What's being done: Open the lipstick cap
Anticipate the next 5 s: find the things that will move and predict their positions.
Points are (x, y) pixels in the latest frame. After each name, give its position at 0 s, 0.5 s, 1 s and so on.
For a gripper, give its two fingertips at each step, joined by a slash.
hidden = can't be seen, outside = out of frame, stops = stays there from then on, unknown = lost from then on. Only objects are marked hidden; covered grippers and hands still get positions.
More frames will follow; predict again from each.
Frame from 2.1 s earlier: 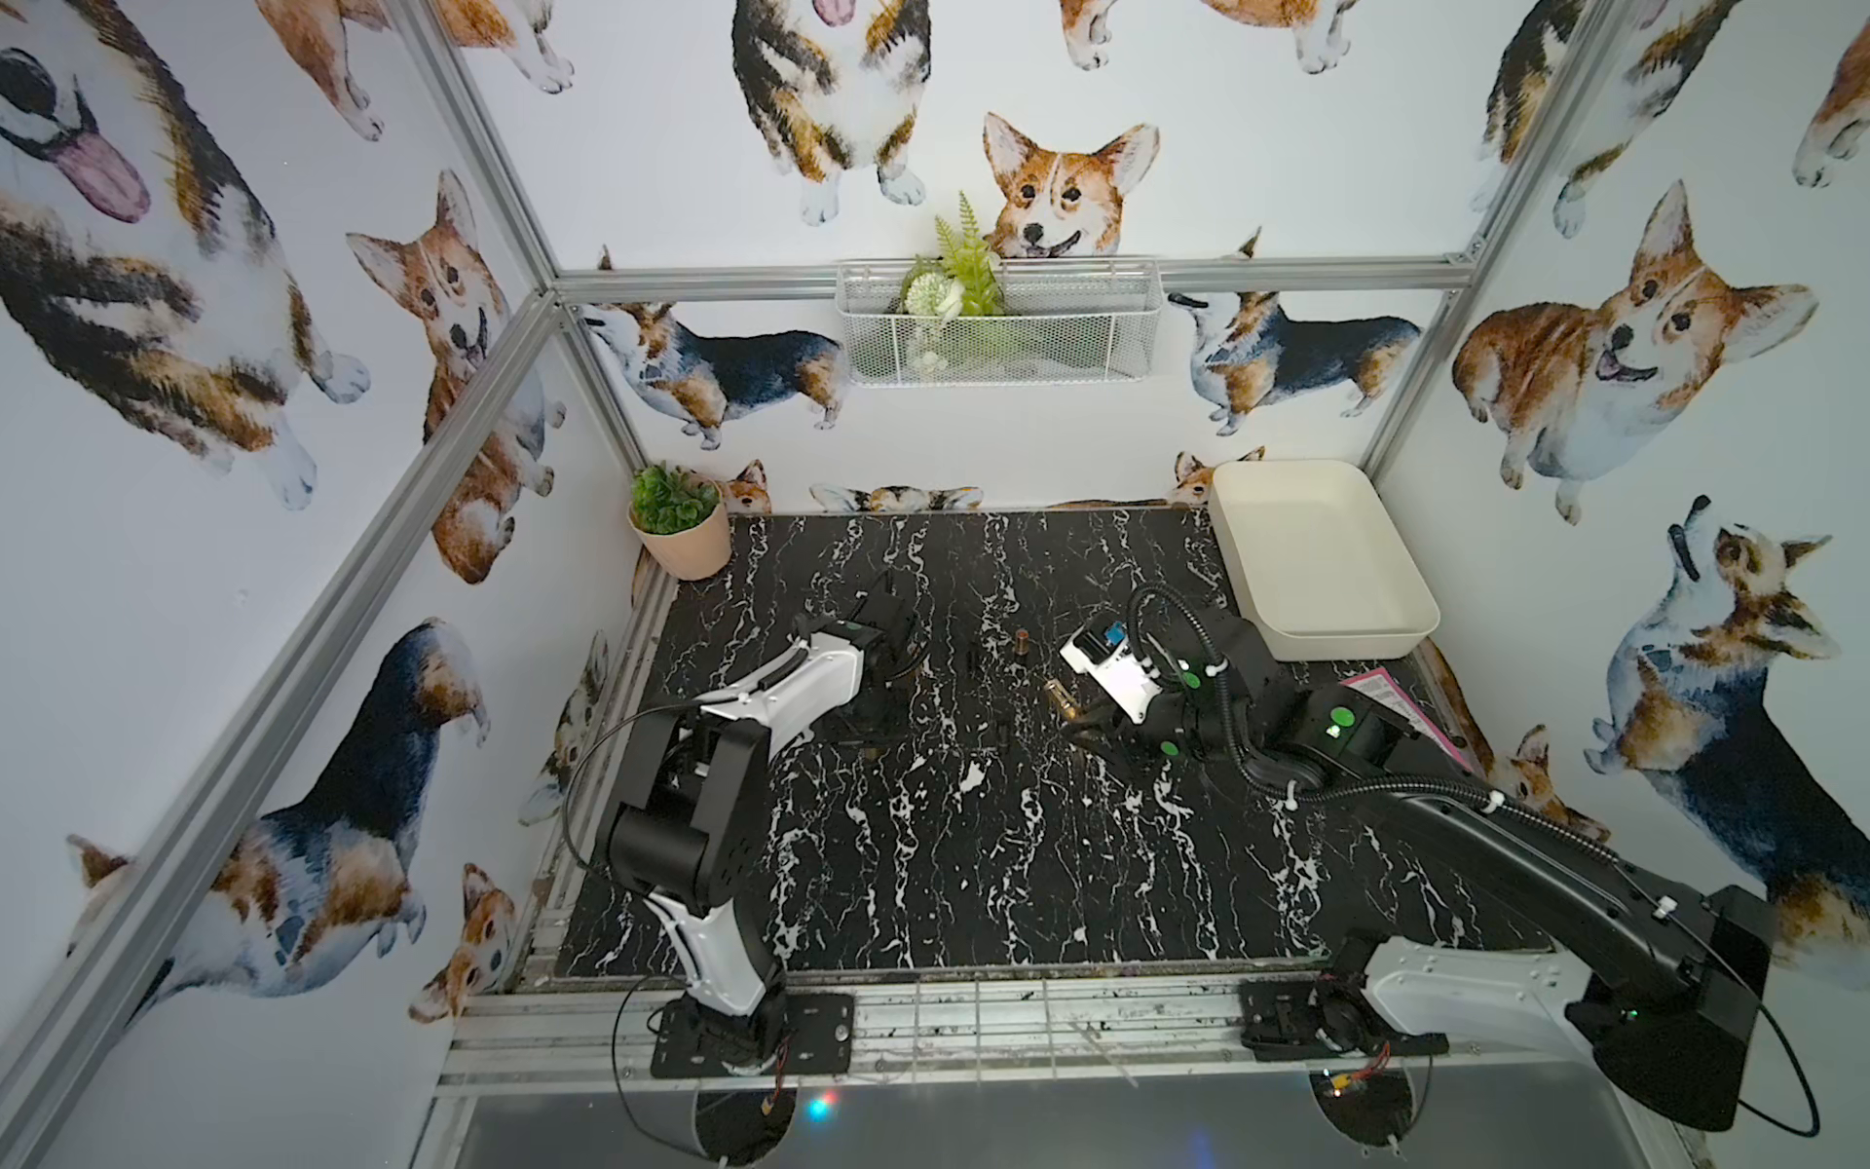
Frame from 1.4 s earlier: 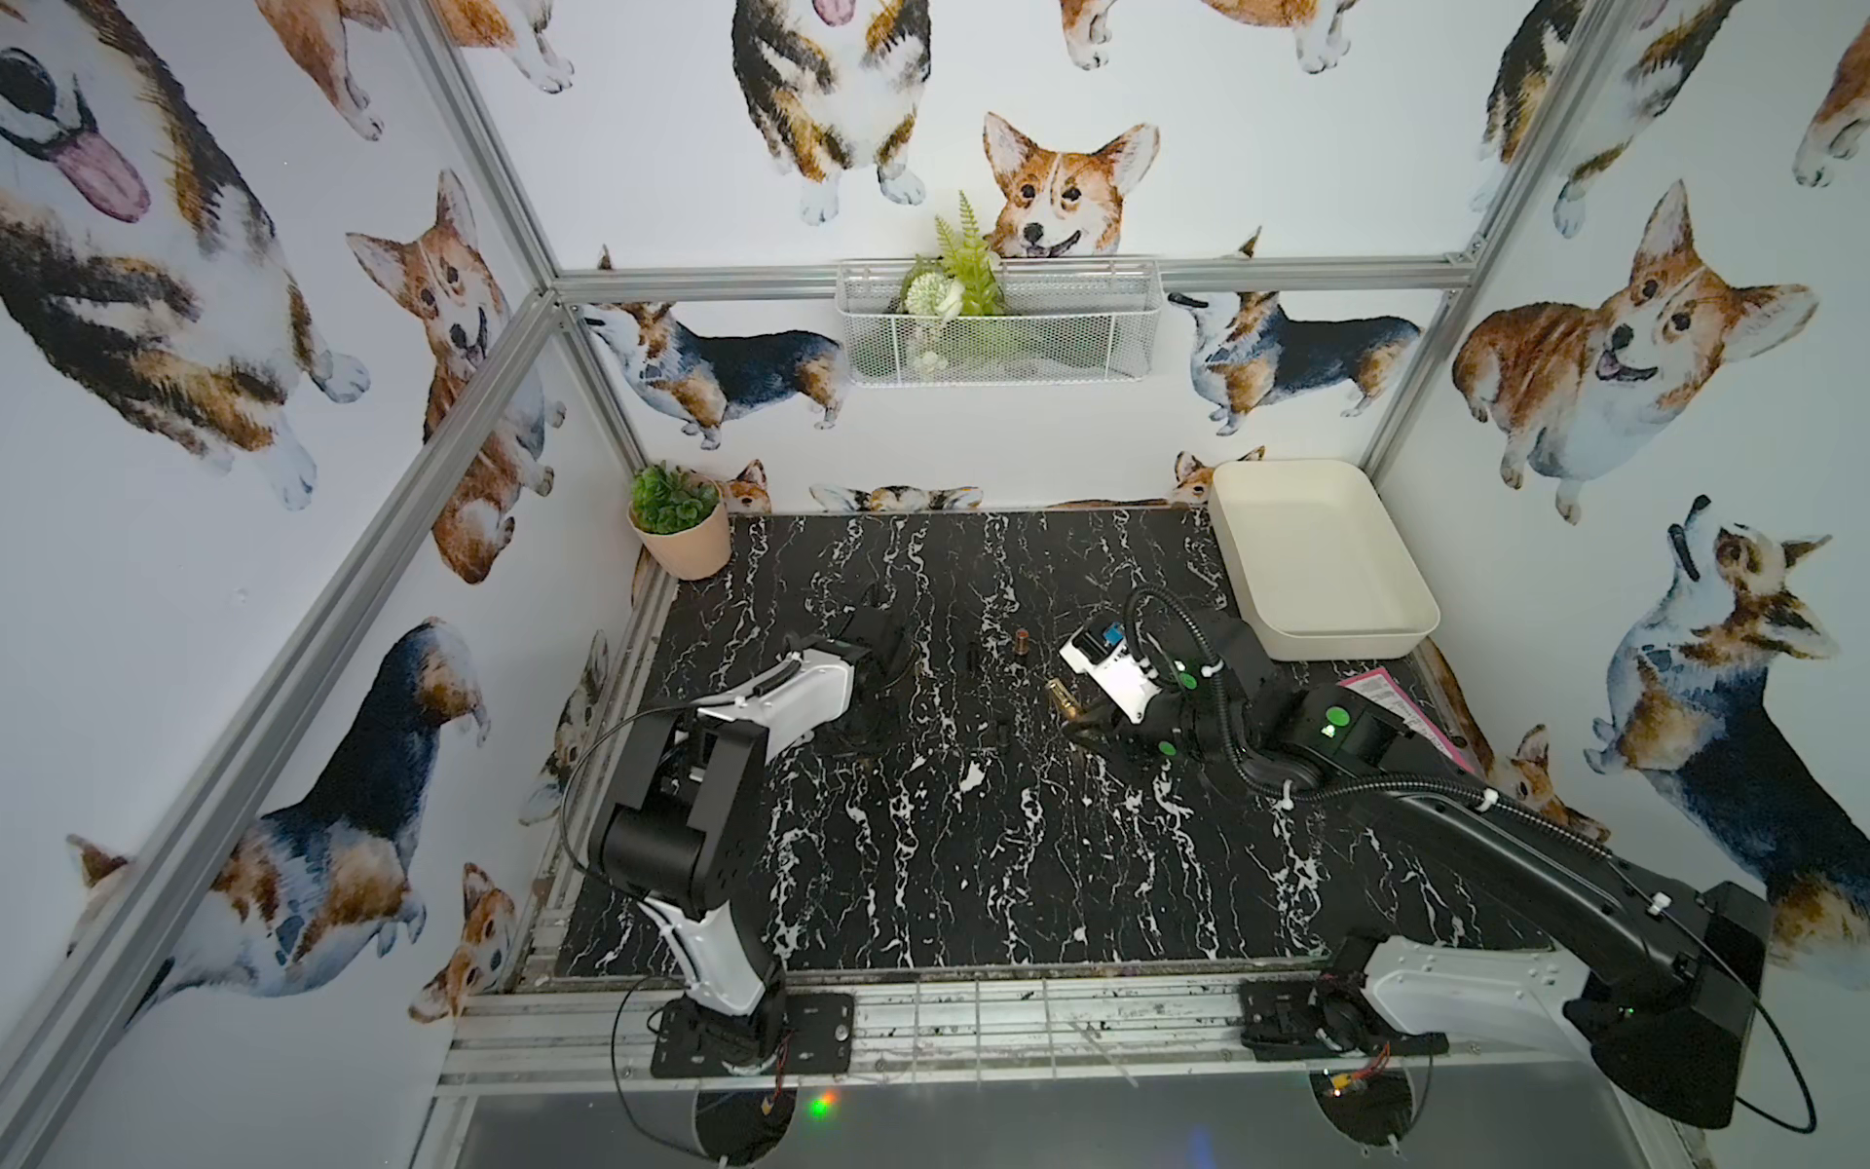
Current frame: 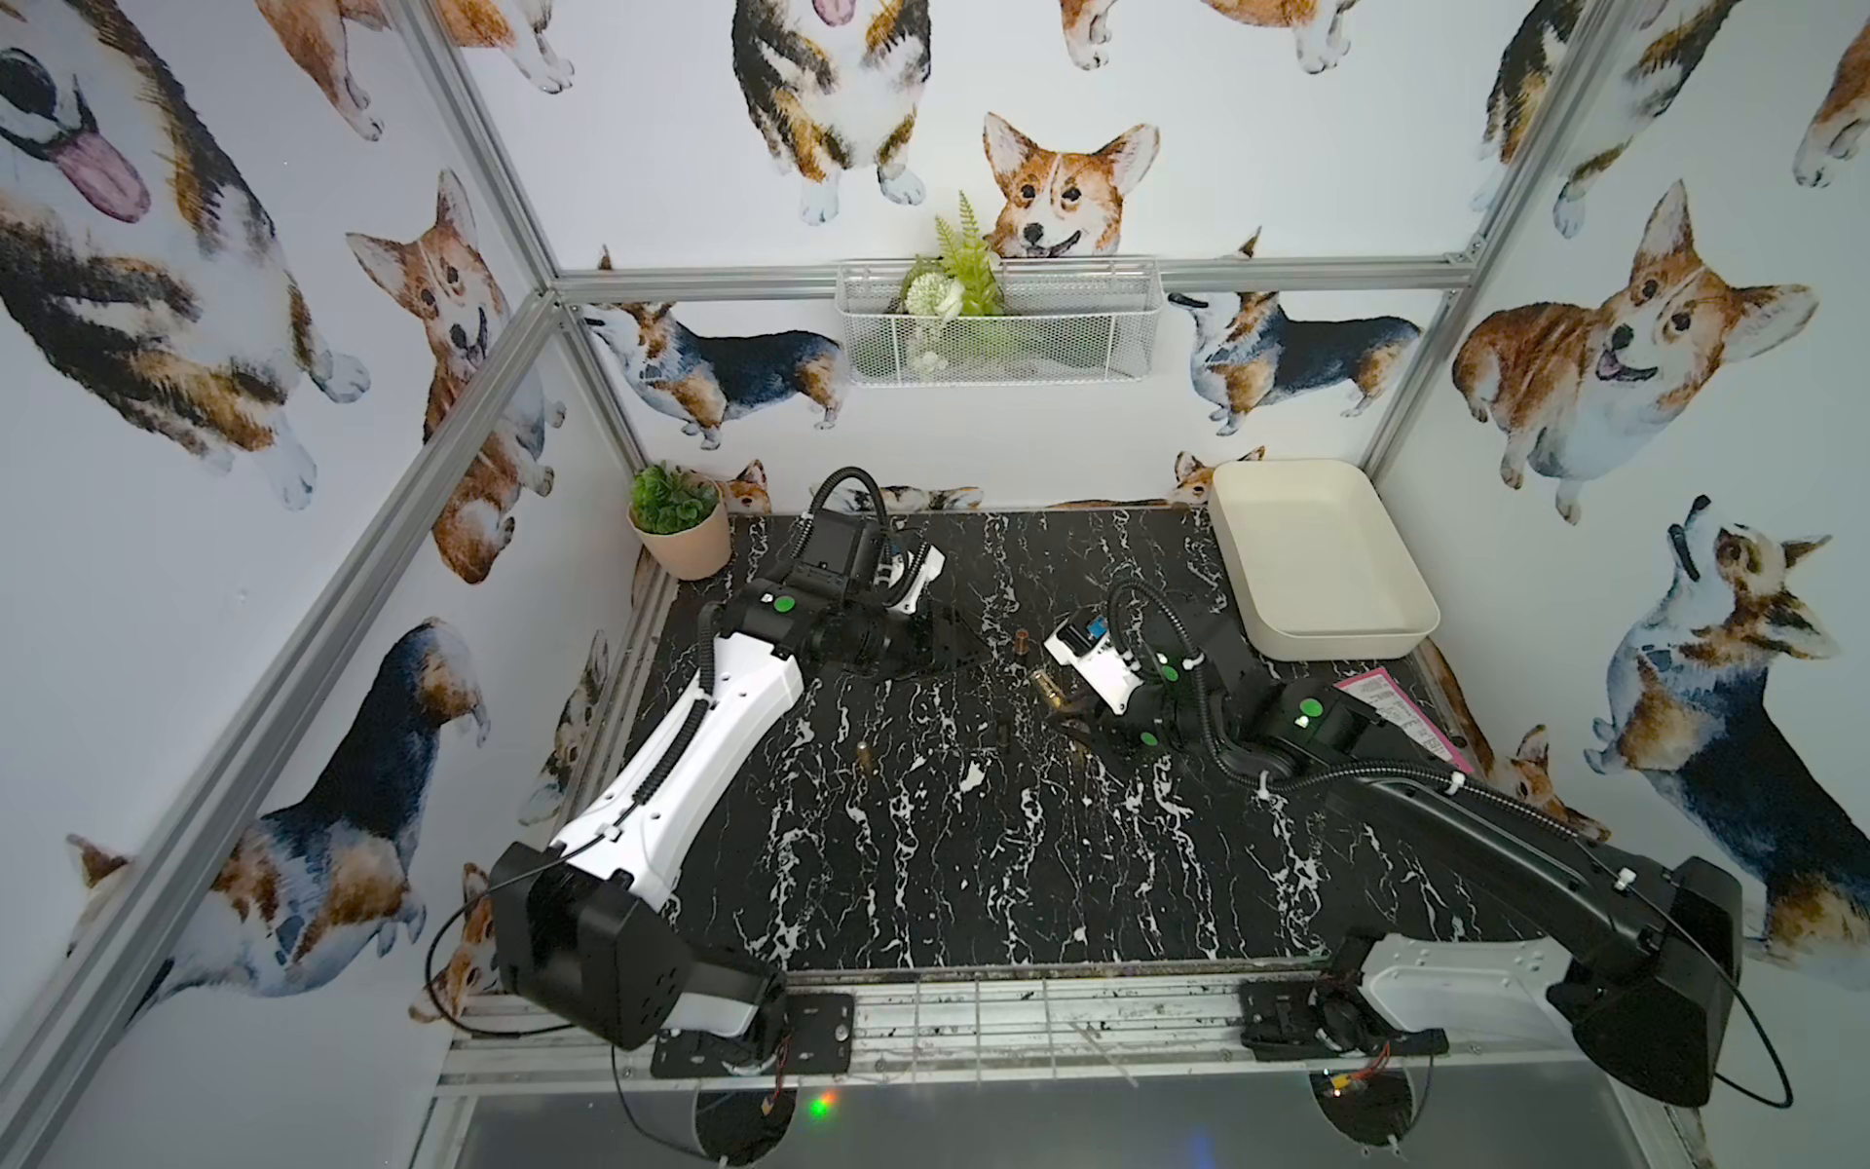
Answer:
gold lipstick cap: (1043, 681) (1037, 685) (1032, 687) (1029, 687) (1031, 689) (995, 670) (926, 707) (909, 739) (906, 742) hidden hidden
gold lipstick base: (1055, 698) (1051, 698) (1046, 698) (1044, 696) (1045, 700) (1070, 716) (1084, 739) stops
left gripper: (979, 658)/(979, 634) (1012, 681)/(1021, 659) (1026, 692)/(1037, 672) (1023, 690)/(1033, 677) (1023, 690)/(1031, 678) (986, 673)/(997, 661) (915, 704)/(932, 698) (897, 734)/(917, 734) stops

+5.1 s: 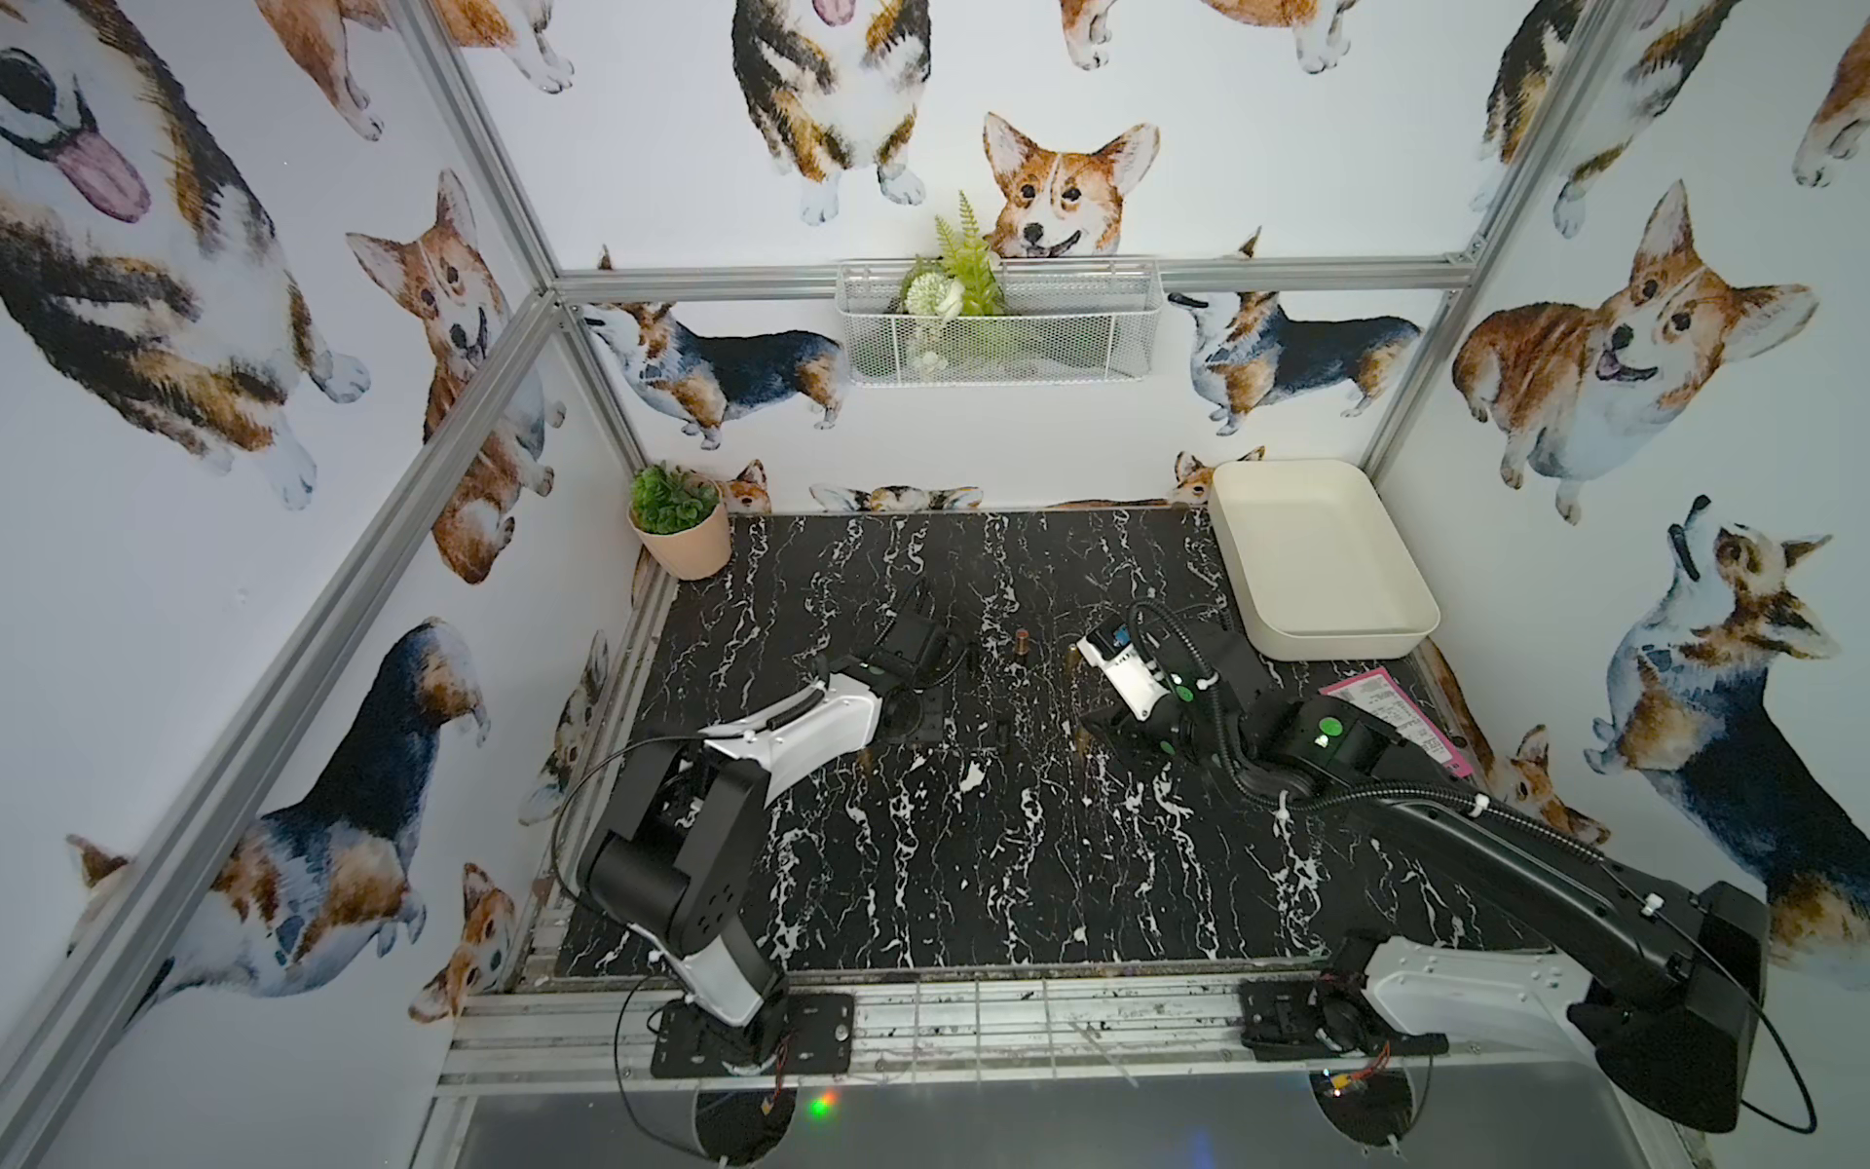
left gripper: (903, 742)/(923, 742) (911, 755)/(931, 755) (909, 770)/(930, 770) (909, 782)/(929, 782) (908, 783)/(929, 783) (901, 815)/(921, 815) (909, 809)/(929, 809) (914, 804)/(934, 804) (947, 769)/(964, 762) (948, 768)/(962, 757) (919, 763)/(934, 752)

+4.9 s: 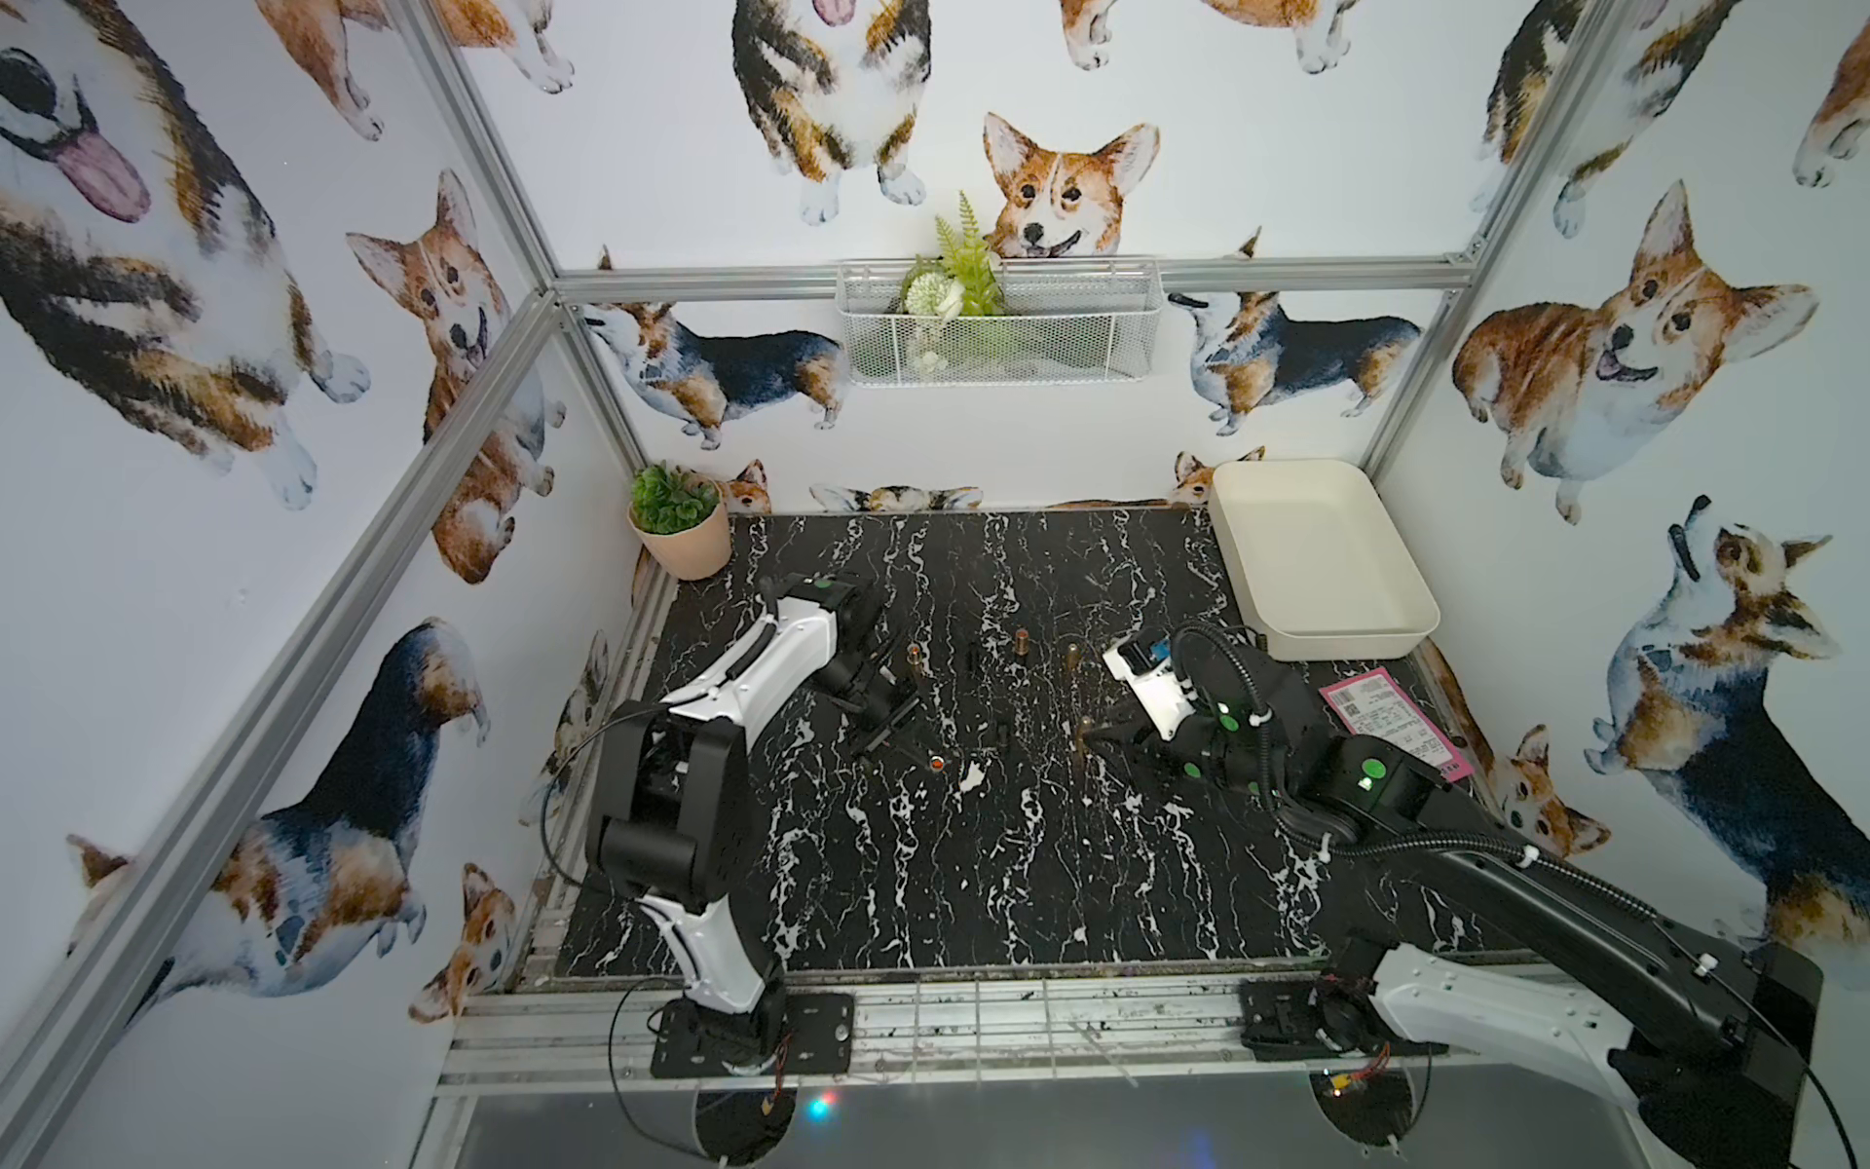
gold lipstick cap: (938, 763) (903, 754) (900, 736) (906, 760) (909, 769) (915, 784) (920, 788) (920, 791) (916, 792) (940, 771) (987, 772)
left gripper: (929, 766)/(944, 754) (891, 754)/(909, 745) (888, 736)/(906, 731) (894, 760)/(912, 754) (897, 769)/(917, 763) (904, 781)/(924, 778) (908, 785)/(928, 782) (909, 788)/(929, 786) (904, 789)/(925, 786) (929, 770)/(947, 763) (978, 775)/(993, 763)
right gripper: (1090, 742)/(1102, 725) (1107, 739)/(1113, 722) (1107, 739)/(1113, 722) (1104, 739)/(1110, 722) (1102, 742)/(1107, 725) (1102, 742)/(1107, 725) (1102, 742)/(1107, 725) (1102, 742)/(1107, 725) (1099, 742)/(1105, 725) (1064, 766)/(1062, 748) (1022, 774)/(1016, 757)

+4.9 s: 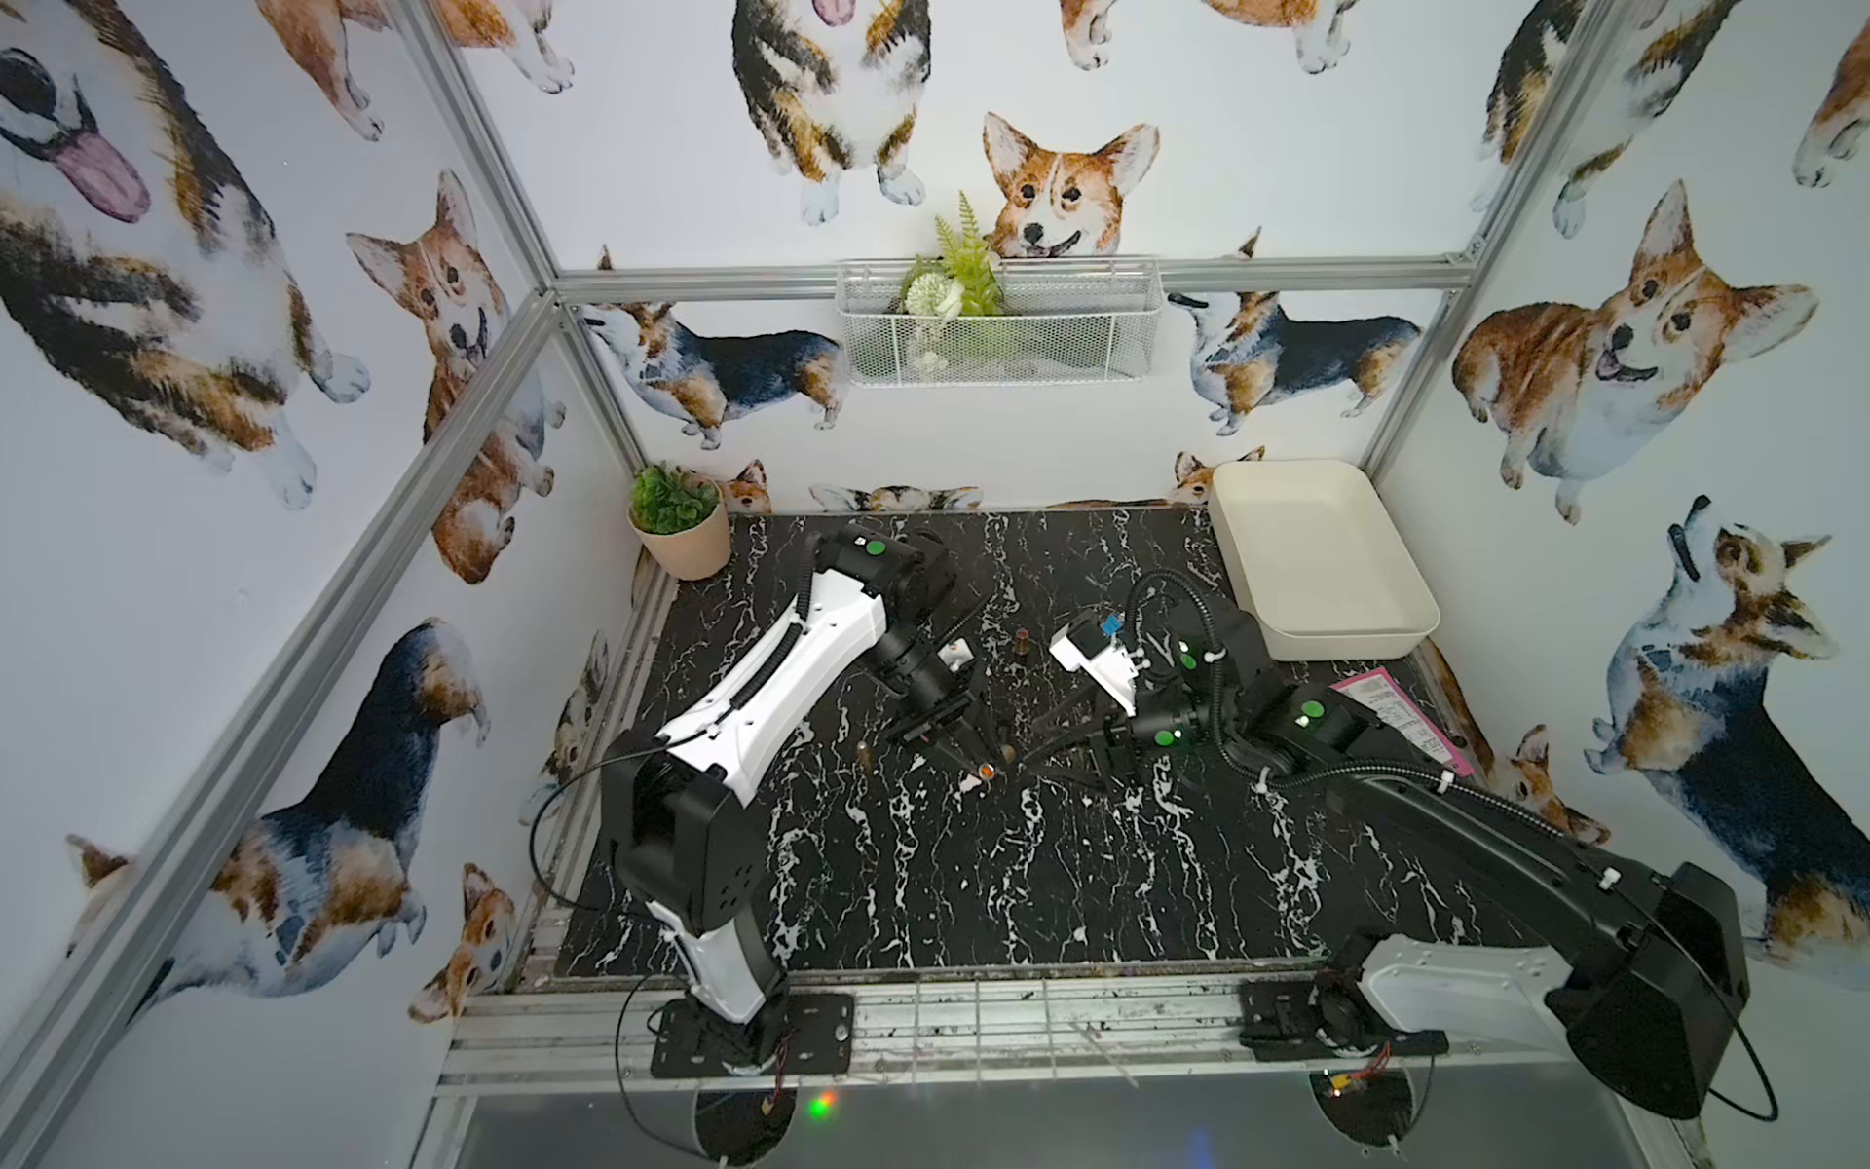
gold lipstick cap: (985, 772) (997, 773) (1006, 773) (1004, 766) (997, 770) (1001, 781) (1004, 779) (1014, 766) (1020, 756) (1018, 737) (978, 712)
left gripper: (976, 774)/(991, 763) (989, 776)/(1003, 765) (998, 776)/(1012, 765) (995, 769)/(1010, 757) (989, 773)/(1003, 761) (992, 784)/(1007, 772) (995, 782)/(1010, 770) (1005, 769)/(1020, 757) (1008, 757)/(1021, 746) (1002, 737)/(1014, 724) (960, 710)/(974, 698)

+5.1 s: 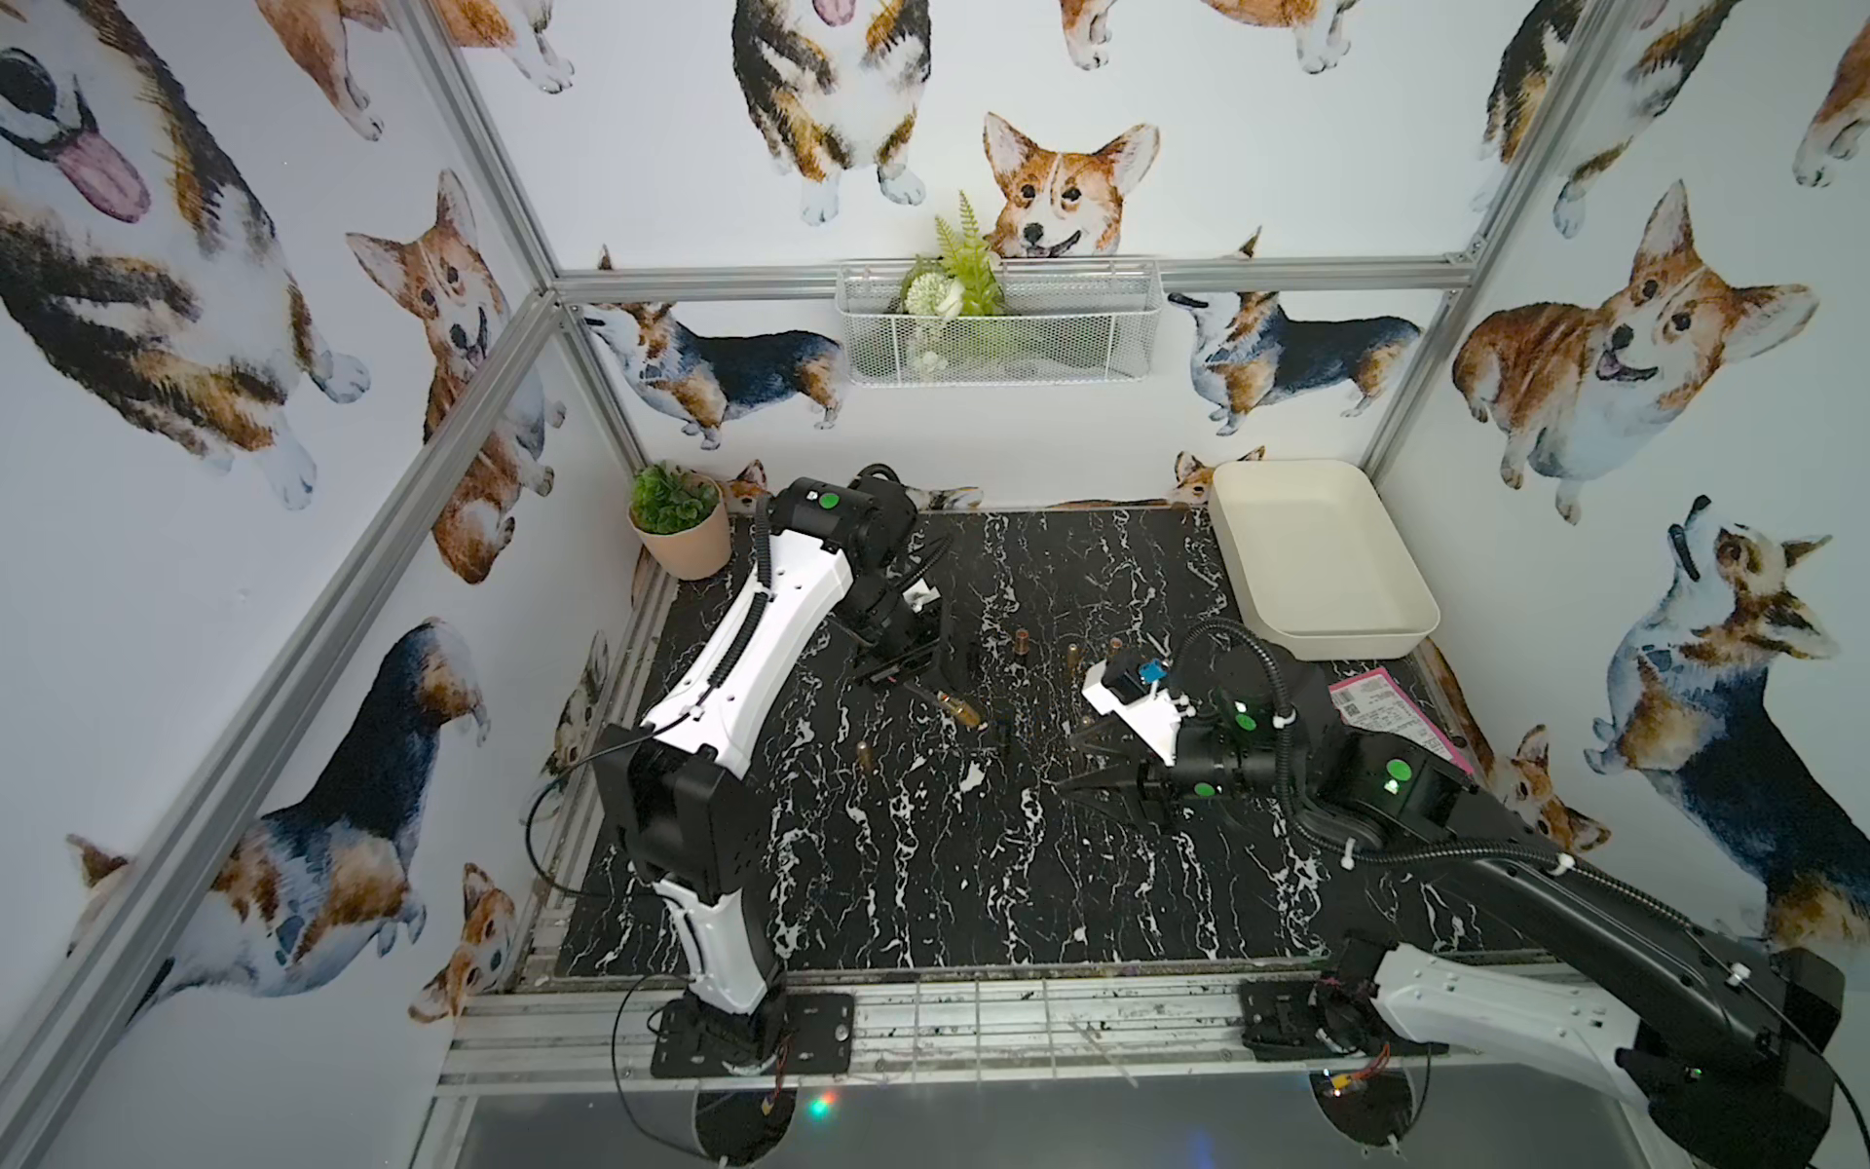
gold lipstick cap: (961, 710) (925, 732) (917, 750) stops
left gripper: (944, 707)/(958, 696) (912, 724)/(932, 722) (908, 744)/(929, 744) (906, 750)/(931, 750) (908, 736)/(949, 736) (954, 702)/(997, 706) (974, 723)/(1015, 728) (985, 732)/(1019, 738) (991, 730)/(1015, 734) (1002, 730)/(1021, 729) (1017, 733)/(1034, 727)
right gripper: (1058, 795)/(1058, 774) (1067, 788)/(1067, 770) (1067, 784)/(1069, 764) (1066, 781)/(1069, 760) (1073, 778)/(1076, 758) (1106, 767)/(1112, 750) (1143, 760)/(1148, 742) (1154, 759)/(1159, 741) (1149, 762)/(1155, 744) (1135, 770)/(1142, 751) (1112, 781)/(1121, 760)

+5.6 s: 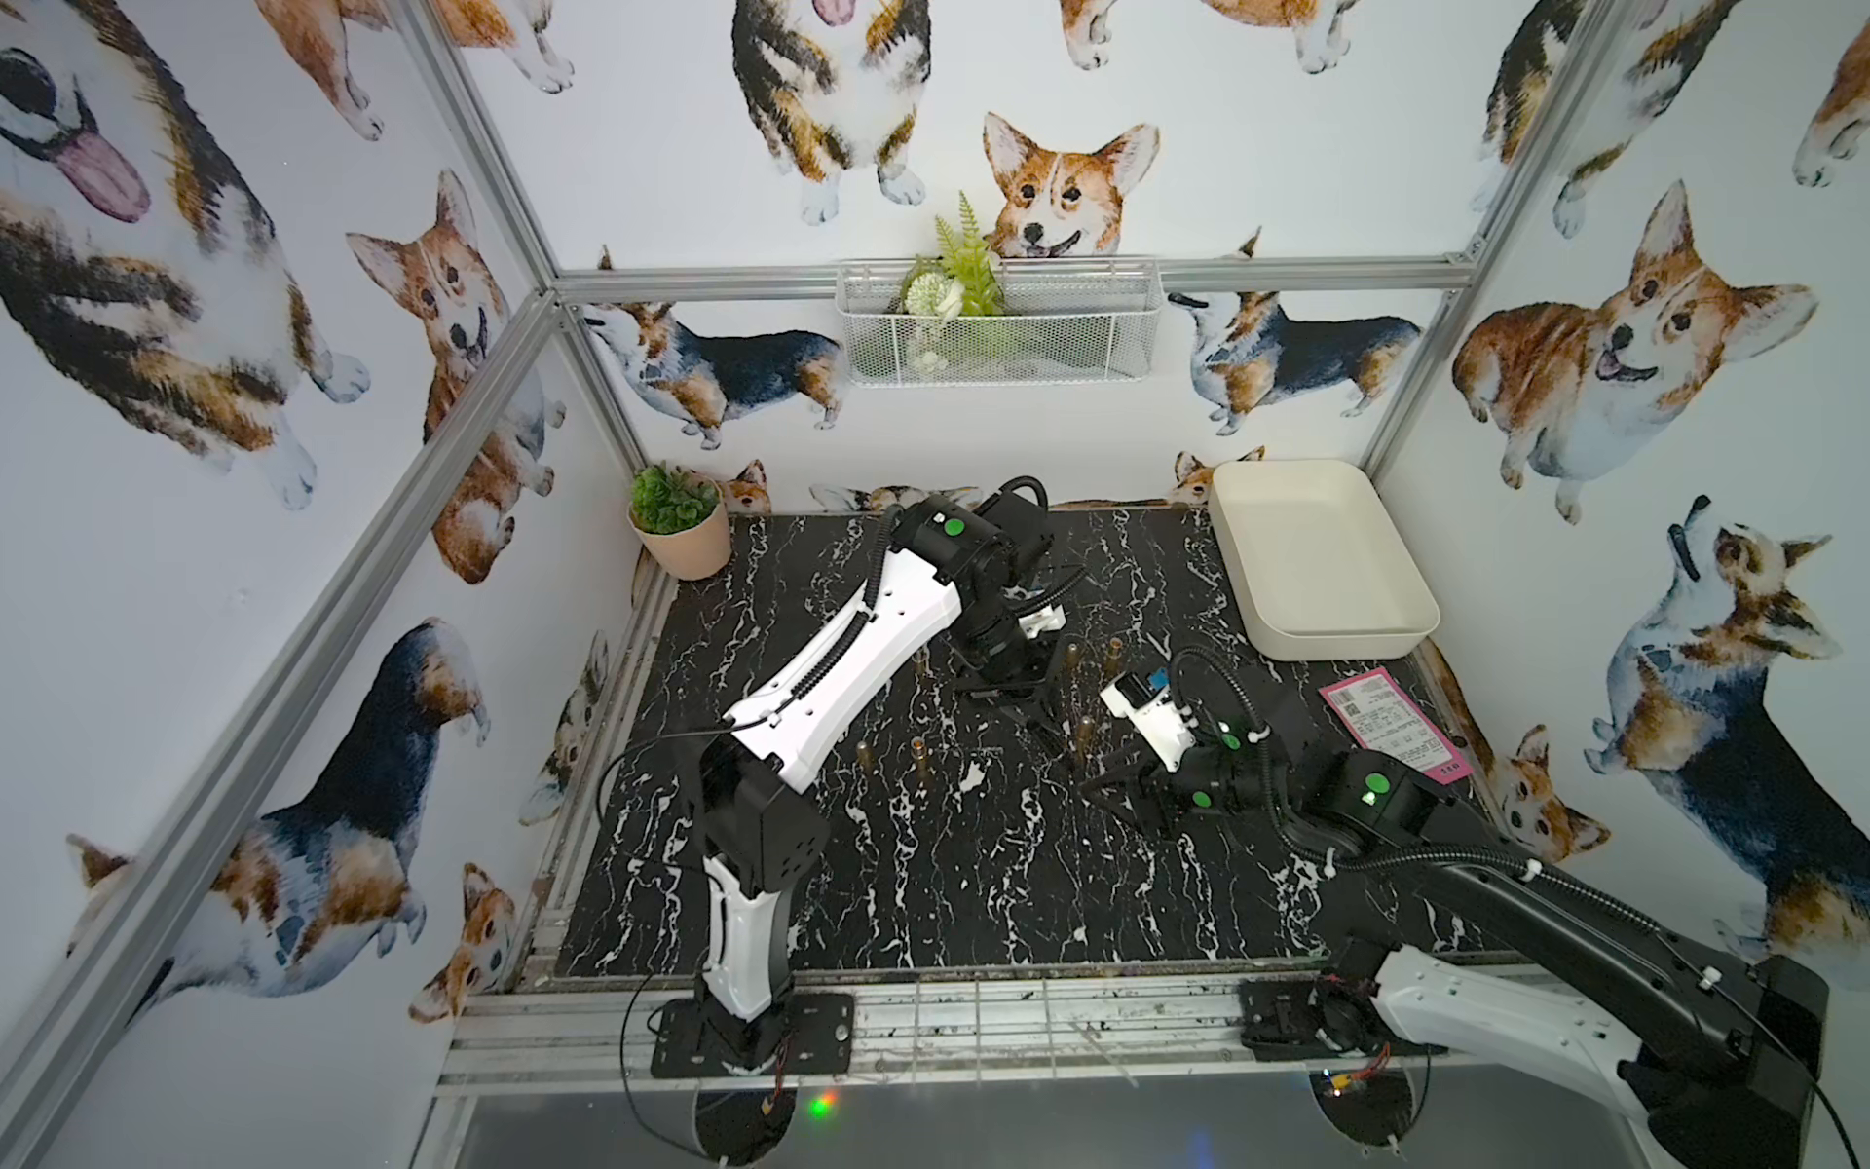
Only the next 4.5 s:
black lipstick cap: (1046, 736) (1046, 751) (1043, 751) (1052, 751) (1052, 754) (1052, 751) (1008, 696) (985, 710) (989, 727) (991, 734)
black and copper lipstick base: (1061, 754) (1061, 769) (1058, 769) (1063, 769) (1063, 771) (1063, 772) (1063, 777) (1107, 737) (1122, 730) (1128, 728)
left gripper: (1034, 736)/(1049, 725) (1034, 751)/(1049, 739) (1031, 751)/(1046, 739) (1040, 754)/(1055, 739) (1040, 754)/(1055, 742) (1040, 751)/(1055, 739) (996, 696)/(1011, 684) (976, 704)/(996, 707) (980, 721)/(1000, 724) (982, 728)/(1002, 731)
right gripper: (1084, 795)/(1096, 772) (1061, 789)/(1075, 766) (1055, 786)/(1072, 769) (1061, 786)/(1075, 774) (1061, 786)/(1075, 774) (1063, 789)/(1078, 774) (1063, 801)/(1078, 786) (1104, 763)/(1119, 751) (1119, 757)/(1134, 745) (1125, 754)/(1140, 742)

